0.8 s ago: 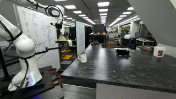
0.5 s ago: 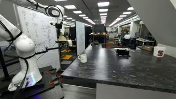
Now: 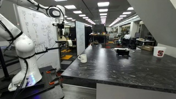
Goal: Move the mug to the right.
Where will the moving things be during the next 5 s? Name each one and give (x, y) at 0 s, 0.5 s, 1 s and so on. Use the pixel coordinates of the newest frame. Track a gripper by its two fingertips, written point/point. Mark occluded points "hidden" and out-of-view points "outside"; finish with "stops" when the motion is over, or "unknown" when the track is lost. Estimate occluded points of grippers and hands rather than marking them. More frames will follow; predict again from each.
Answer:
white mug: (83, 58) (83, 58) (83, 58) (83, 58) (83, 58) (83, 58) (83, 58) (84, 57) (87, 58) (90, 59) (91, 62)
gripper: (61, 38)/(61, 36) (71, 42)/(70, 40) (79, 47)/(79, 44) (82, 53)/(82, 50) (83, 57)/(83, 54) (83, 58)/(84, 56) (83, 58)/(83, 57) (84, 57)/(84, 57) (88, 55)/(88, 54) (92, 58)/(92, 57) (92, 62)/(92, 61)

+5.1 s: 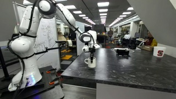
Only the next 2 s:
gripper: (92, 62)/(92, 61) (93, 65)/(93, 64) (93, 65)/(93, 63) (93, 60)/(92, 57) (84, 49)/(83, 47)

